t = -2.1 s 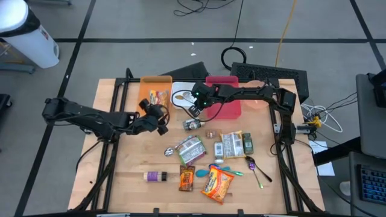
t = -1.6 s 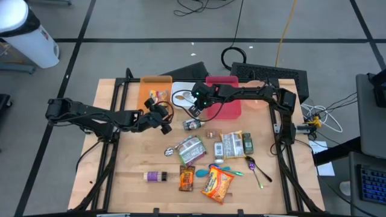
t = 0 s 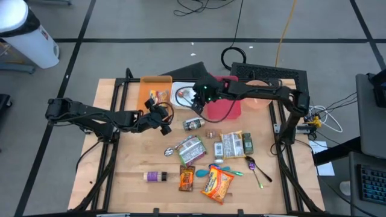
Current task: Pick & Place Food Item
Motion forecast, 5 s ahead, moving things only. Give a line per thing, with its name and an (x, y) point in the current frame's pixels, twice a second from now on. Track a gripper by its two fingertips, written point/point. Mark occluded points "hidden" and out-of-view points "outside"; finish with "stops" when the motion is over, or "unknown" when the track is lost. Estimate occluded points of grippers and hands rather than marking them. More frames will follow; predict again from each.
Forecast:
robot's left gripper: (168, 108)/(172, 115) (170, 123)/(172, 132) (172, 138)/(174, 146) (168, 158)/(169, 166) (156, 170)/(158, 179) (154, 171)/(157, 180) (152, 171)/(155, 180) (147, 171)/(149, 180) stops
robot's right gripper: (192, 101)/(194, 97) (193, 118)/(194, 114) (203, 132)/(204, 126) (204, 131)/(204, 126) (204, 125)/(204, 120) stops

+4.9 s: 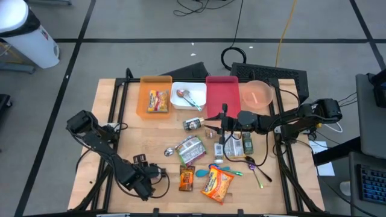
purple-label spice bottle: (156, 174) (156, 173) (157, 172) (157, 172) (157, 172) (157, 172) (157, 172) (157, 172) (157, 170) (159, 165) (161, 160)
robot's left gripper: (148, 170)/(150, 178) (149, 169)/(151, 178) (149, 169)/(152, 177) (149, 168)/(151, 178) (146, 167)/(151, 182) (147, 166)/(152, 182) (147, 167)/(150, 181) (145, 166)/(148, 178) (144, 167)/(146, 175) (144, 167)/(146, 175) (151, 157)/(153, 165)

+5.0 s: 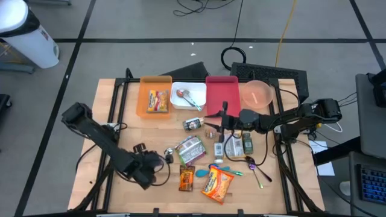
purple-label spice bottle: (161, 160) (163, 139) (178, 132) (184, 128) (192, 127) (196, 126) (197, 126) (196, 125) (197, 123) (204, 117) (213, 110)
robot's left gripper: (151, 157)/(153, 165) (159, 131)/(163, 140) (176, 127)/(180, 135) (184, 126)/(185, 134) (191, 128)/(192, 136) (196, 126)/(198, 134) (196, 124)/(198, 132) (197, 122)/(198, 130) (197, 121)/(198, 131) (187, 112)/(189, 123) (179, 111)/(180, 123)
robot's right gripper: (204, 122)/(204, 117) (204, 124)/(204, 119) (201, 132)/(201, 123) (198, 128)/(197, 112) (199, 125)/(197, 110) (199, 130)/(197, 116) (200, 133)/(197, 120) (199, 125)/(199, 117) (199, 124)/(199, 116) (204, 117)/(206, 109) (212, 104)/(215, 97)

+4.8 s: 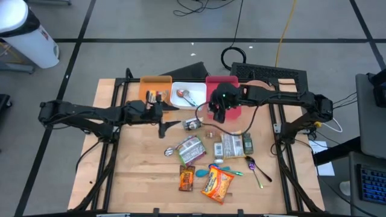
robot's left gripper: (180, 109)/(181, 121) (179, 115)/(180, 127) (180, 128)/(178, 140) (179, 133)/(177, 145) (179, 133)/(177, 145) (179, 133)/(177, 145) (179, 133)/(177, 145) (182, 133)/(180, 146) stops
robot's right gripper: (210, 109)/(213, 102) (215, 96)/(218, 90) (221, 87)/(224, 81) (228, 85)/(231, 80) (228, 82)/(232, 77) (228, 80)/(233, 76) (230, 81)/(234, 77) (231, 81)/(235, 77) (231, 81)/(235, 77) (230, 82)/(236, 76) (231, 78)/(237, 71)

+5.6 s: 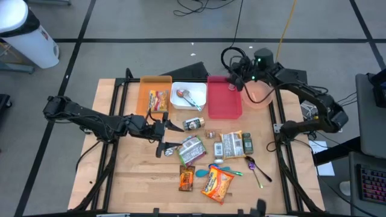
robot's left gripper: (185, 132)/(183, 144) (185, 132)/(183, 144) (183, 122)/(185, 133) (183, 122)/(185, 133) (183, 122)/(185, 133) (184, 122)/(185, 133) (184, 120)/(185, 132) (181, 120)/(183, 132) (173, 133)/(174, 142) (166, 139)/(169, 148) (170, 146)/(173, 155)
robot's right gripper: (223, 80)/(227, 73) (210, 119)/(208, 109) (213, 136)/(210, 124) (213, 136)/(210, 123) (213, 143)/(210, 130) (212, 144)/(210, 132) (218, 151)/(215, 138) (218, 149)/(216, 137) (218, 150)/(216, 137) (217, 149)/(215, 136) (216, 143)/(215, 131)

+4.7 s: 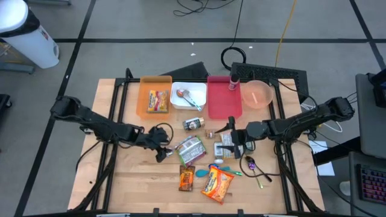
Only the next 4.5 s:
silver spoon: (177, 146) (177, 146) (177, 145) (177, 143) (173, 140) (173, 142) (174, 143) (175, 144) (179, 145) (182, 146)
robot's left gripper: (169, 142)/(172, 151) (170, 145)/(173, 154) (168, 144)/(171, 154) (167, 145)/(169, 150) (161, 142)/(164, 148) (156, 135)/(159, 141) (163, 136)/(165, 142) (169, 144)/(169, 150) (170, 146)/(169, 152) (172, 147)/(172, 154)
robot's right gripper: (216, 146)/(215, 133) (216, 143)/(215, 131) (216, 144)/(215, 131) (216, 144)/(215, 131) (216, 143)/(215, 131) (216, 143)/(215, 131) (211, 149)/(208, 138) (202, 153)/(200, 143) (198, 147)/(197, 136) (198, 145)/(196, 136)

